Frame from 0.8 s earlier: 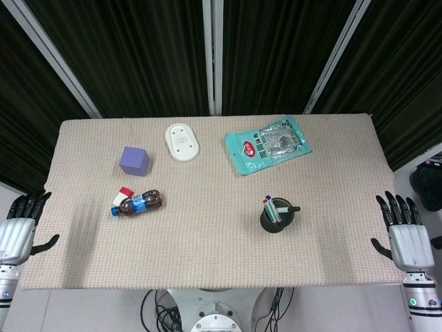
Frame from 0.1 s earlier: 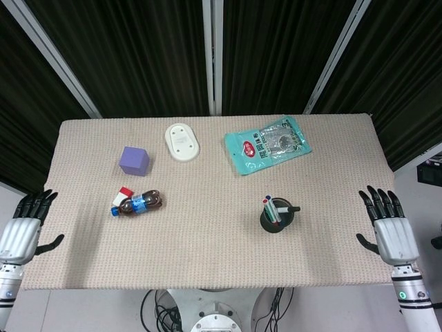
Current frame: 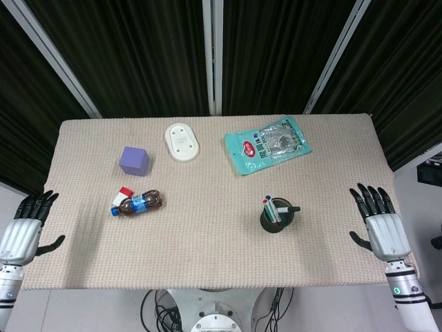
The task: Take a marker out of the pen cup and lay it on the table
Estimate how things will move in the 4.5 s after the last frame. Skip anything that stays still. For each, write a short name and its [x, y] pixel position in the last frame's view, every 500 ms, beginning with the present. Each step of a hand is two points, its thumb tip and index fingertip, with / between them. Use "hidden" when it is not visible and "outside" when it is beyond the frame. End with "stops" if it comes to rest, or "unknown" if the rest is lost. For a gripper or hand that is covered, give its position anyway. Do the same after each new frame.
white marker with black cap: [285, 210] [285, 210] [284, 210] [284, 210] [285, 210] [285, 209] [293, 202] [320, 194] [316, 206] [316, 222]
right robot hand: [350, 232]/[350, 190] [319, 224]/[314, 188] [295, 216]/[286, 190] [295, 214]/[289, 199] [295, 212]/[291, 203] [295, 210]/[293, 205] [307, 205]/[306, 200] [332, 199]/[330, 194] [325, 211]/[321, 201] [334, 234]/[331, 189]

